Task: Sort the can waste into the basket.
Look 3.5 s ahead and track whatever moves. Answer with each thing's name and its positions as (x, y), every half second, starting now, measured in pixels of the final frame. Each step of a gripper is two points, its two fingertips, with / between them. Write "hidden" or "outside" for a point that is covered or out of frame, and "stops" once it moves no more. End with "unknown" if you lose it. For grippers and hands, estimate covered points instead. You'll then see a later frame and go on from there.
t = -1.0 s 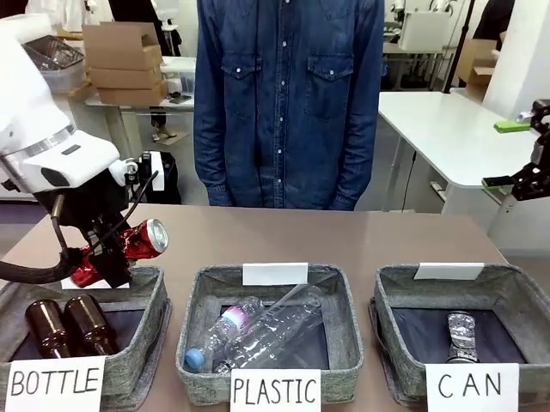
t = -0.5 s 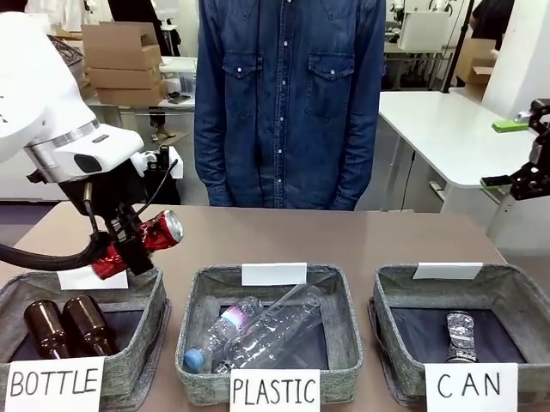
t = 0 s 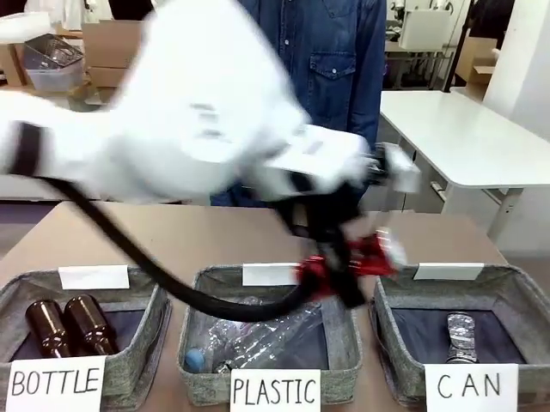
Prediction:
crushed red soda can: (351, 265) (427, 263) (473, 259) (469, 268) (455, 299) (442, 324) stops
robot's left gripper: (366, 291)/(366, 291) (459, 283)/(459, 283) (474, 282)/(474, 282) (479, 288)/(468, 261) (478, 288)/(467, 259) (460, 276)/(447, 242) (316, 211)/(297, 196) (191, 198)/(172, 218)
robot's right gripper: outside outside outside outside outside outside outside (452, 205)/(454, 157)

